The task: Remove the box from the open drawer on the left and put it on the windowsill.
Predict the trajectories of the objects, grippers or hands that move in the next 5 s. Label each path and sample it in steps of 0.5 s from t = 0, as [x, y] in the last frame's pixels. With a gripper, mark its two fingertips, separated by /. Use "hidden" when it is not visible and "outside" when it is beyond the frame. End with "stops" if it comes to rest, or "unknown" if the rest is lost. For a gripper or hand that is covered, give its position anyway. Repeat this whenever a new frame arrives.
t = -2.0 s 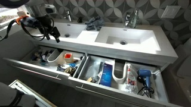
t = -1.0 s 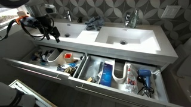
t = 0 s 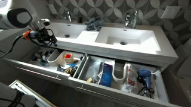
small beige box with red interior: [69, 58] [69, 58] [69, 58] [69, 58] [69, 58] [69, 58] [69, 58] [69, 58] [68, 58] [64, 56] [57, 48]
gripper: [56, 46]/[48, 46] [62, 51]/[53, 51] [62, 51]/[54, 51] [62, 52]/[54, 51] [63, 53]/[57, 53] [65, 56]/[59, 55] [67, 56]/[62, 56] [66, 56]/[64, 56] [66, 57]/[65, 57] [60, 56]/[60, 56] [53, 47]/[53, 47]

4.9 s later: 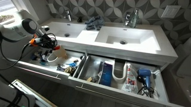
small beige box with red interior: [59, 51] [51, 40] [47, 36] [42, 32] [28, 24] [14, 16] [9, 13] [10, 14] [10, 16] [9, 19] [8, 20]
gripper: [55, 50]/[55, 51] [45, 37]/[44, 37] [44, 36]/[44, 36] [36, 28]/[36, 28] [11, 11]/[10, 11] [1, 12]/[1, 12] [2, 12]/[2, 12] [2, 13]/[2, 13] [3, 15]/[3, 15] [3, 18]/[3, 18] [2, 19]/[1, 19]

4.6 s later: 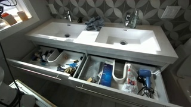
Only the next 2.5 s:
gripper: [3, 18]/[3, 18] [2, 18]/outside [2, 10]/outside [4, 3]/outside [11, 8]/outside [20, 19]/[5, 20]

